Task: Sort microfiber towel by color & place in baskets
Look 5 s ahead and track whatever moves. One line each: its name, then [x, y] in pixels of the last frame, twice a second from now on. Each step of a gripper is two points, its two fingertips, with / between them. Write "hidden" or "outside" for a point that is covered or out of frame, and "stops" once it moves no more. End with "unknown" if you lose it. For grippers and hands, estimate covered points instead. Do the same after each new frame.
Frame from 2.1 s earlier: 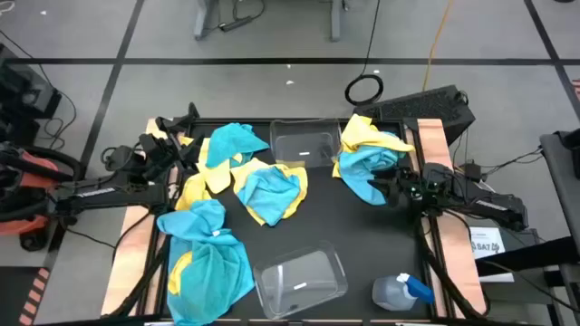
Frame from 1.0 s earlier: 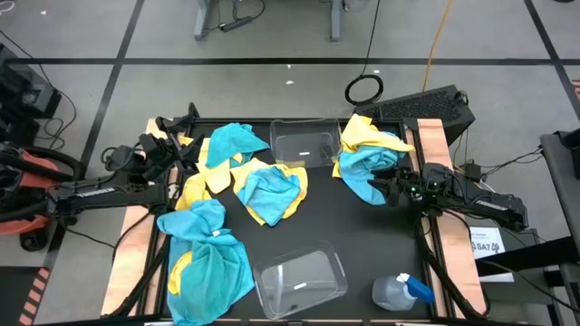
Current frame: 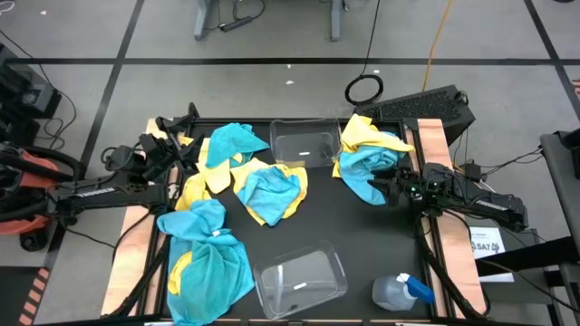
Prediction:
right gripper: [368, 182]/[371, 172] [368, 182]/[371, 172] [368, 182]/[371, 172] [368, 182]/[371, 172] [368, 182]/[371, 172] [368, 182]/[371, 172] [367, 181]/[371, 171] [368, 178]/[372, 168] [371, 164]/[375, 151] [362, 150]/[369, 132] [365, 164]/[370, 142]

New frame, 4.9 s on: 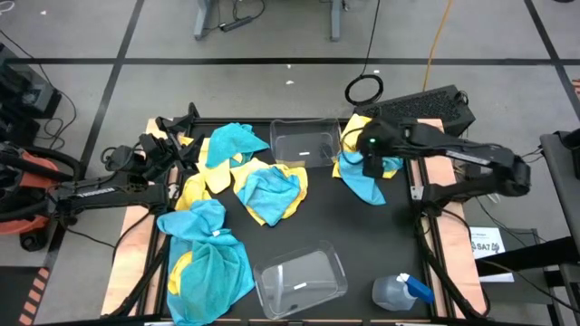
light blue towel: [366, 173] [366, 173] [366, 173] [366, 173] [364, 172] [351, 170] [330, 170] [343, 167] [356, 165] [359, 165] [346, 169]
turquoise towel: [372, 163] [372, 163] [372, 163] [372, 163] [371, 168] [359, 174] [335, 176] [343, 177] [351, 178] stops
yellow towel: [370, 137] [370, 137] [368, 137] [366, 137] [365, 145] [364, 157] stops
yellow towel: [362, 161] [362, 161] [362, 161] [362, 162] [361, 166] [360, 172] stops
right gripper: [366, 163]/[372, 141] [361, 167]/[366, 144] [361, 165]/[366, 145] [359, 160]/[362, 151] [359, 158]/[360, 154] [357, 157]/[359, 153] [356, 159]/[357, 155] [364, 156]/[365, 151] [372, 152]/[373, 147] [375, 150]/[375, 146] [368, 152]/[369, 148]

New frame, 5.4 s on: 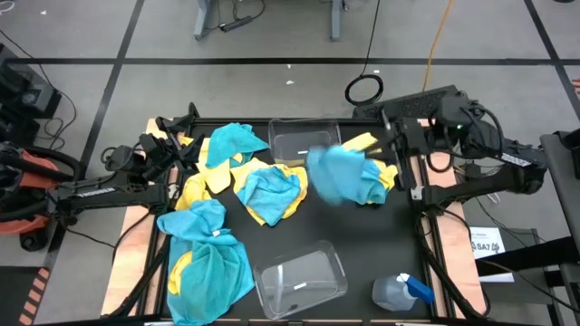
light blue towel: [336, 173] [333, 215] [329, 257] [317, 272] [309, 281] stops
right gripper: [363, 154]/[363, 149] [347, 194]/[345, 190] [330, 234]/[326, 231] [318, 265]/[314, 262] [312, 277]/[308, 274] [314, 279]/[303, 273] [327, 256]/[314, 246] [343, 227]/[330, 214] [354, 202]/[350, 185] [361, 184]/[362, 171] [359, 174]/[360, 170]

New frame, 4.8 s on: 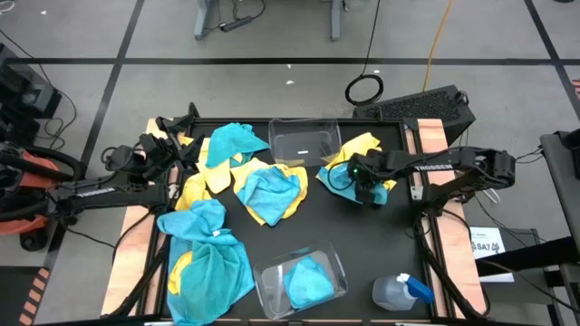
turquoise towel: [353, 178] [345, 167] [333, 178] [323, 228] [318, 268] [311, 279] [308, 280] [309, 281] [310, 281] [312, 279] [314, 278]
right gripper: [361, 179]/[362, 175] [356, 166]/[357, 162] [352, 172]/[352, 167] [346, 208]/[344, 204] [334, 243]/[331, 240] [317, 260]/[314, 256] [310, 267]/[306, 263] [312, 271]/[305, 266] [322, 275]/[308, 264] [342, 242]/[331, 226] [356, 208]/[350, 189]

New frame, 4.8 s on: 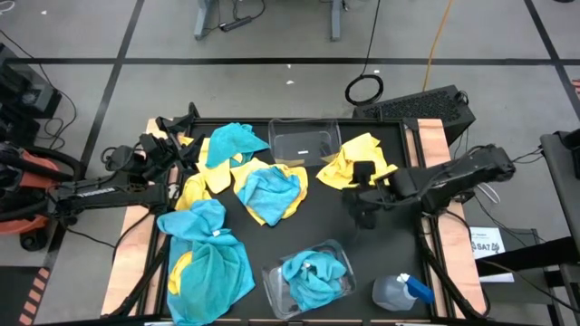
yellow towel: [362, 158] [361, 158] [361, 158] [361, 157] [350, 142] [331, 129] [309, 130] [304, 137] [303, 142] stops
right gripper: [355, 216]/[348, 197] [356, 196]/[354, 177] [357, 176]/[360, 156] [359, 160]/[361, 155] [355, 147]/[357, 143] [345, 130]/[347, 125] [321, 127]/[323, 122] [310, 136]/[312, 131] [308, 144]/[310, 139] [308, 150]/[312, 138] [310, 151]/[316, 133]

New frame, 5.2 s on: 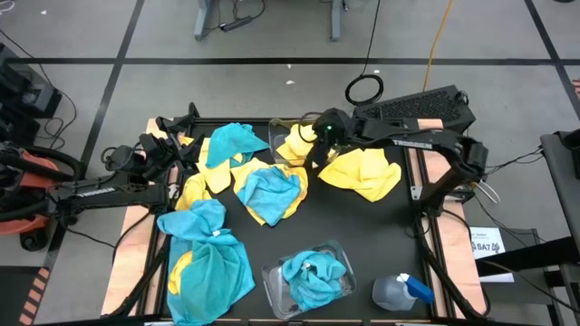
yellow towel: [362, 173] [362, 173] [362, 173] [362, 173] [361, 172] [361, 172] [361, 172] [361, 172] [356, 174] [347, 171] [334, 155]
right gripper: [313, 149]/[319, 130] [329, 149]/[335, 129] [348, 160]/[353, 139] [366, 171]/[372, 150] [369, 181]/[373, 160] [365, 182]/[367, 161] [362, 178]/[363, 163] [361, 174]/[362, 167] [359, 170]/[360, 166] [353, 163]/[354, 158] [340, 148]/[342, 144]

